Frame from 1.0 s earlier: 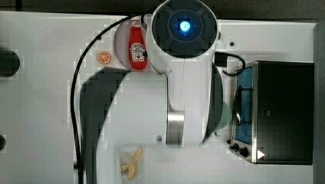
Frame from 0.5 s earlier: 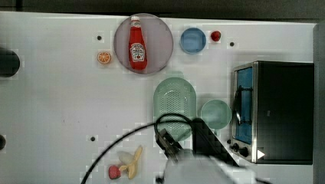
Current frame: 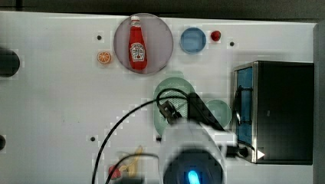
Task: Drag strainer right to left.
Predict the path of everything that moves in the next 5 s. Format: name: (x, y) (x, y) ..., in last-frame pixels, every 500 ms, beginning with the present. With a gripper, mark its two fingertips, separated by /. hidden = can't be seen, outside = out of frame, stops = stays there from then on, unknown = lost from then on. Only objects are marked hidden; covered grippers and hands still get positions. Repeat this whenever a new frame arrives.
green oval strainer: (175, 108) (175, 108) (175, 108) (174, 108) (167, 108) (157, 110) (141, 106) (127, 109) (113, 107) (96, 106) (81, 105)
gripper: (190, 137)/(170, 111) (176, 134)/(168, 111) (163, 115)/(159, 94) (162, 119)/(159, 99) (151, 117)/(149, 96) (143, 121)/(141, 101) (124, 113)/(124, 93) (113, 119)/(112, 99) (98, 115)/(99, 95) (87, 110)/(88, 90) (70, 110)/(70, 90)

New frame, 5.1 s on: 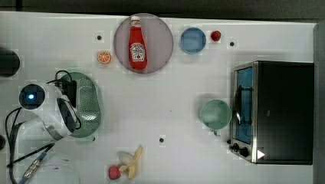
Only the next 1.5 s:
green oval strainer: (80, 105) (77, 107) (70, 108) (71, 108)
gripper: (67, 111)/(68, 90) (63, 115)/(64, 95) (58, 118)/(59, 97) (66, 119)/(63, 96)

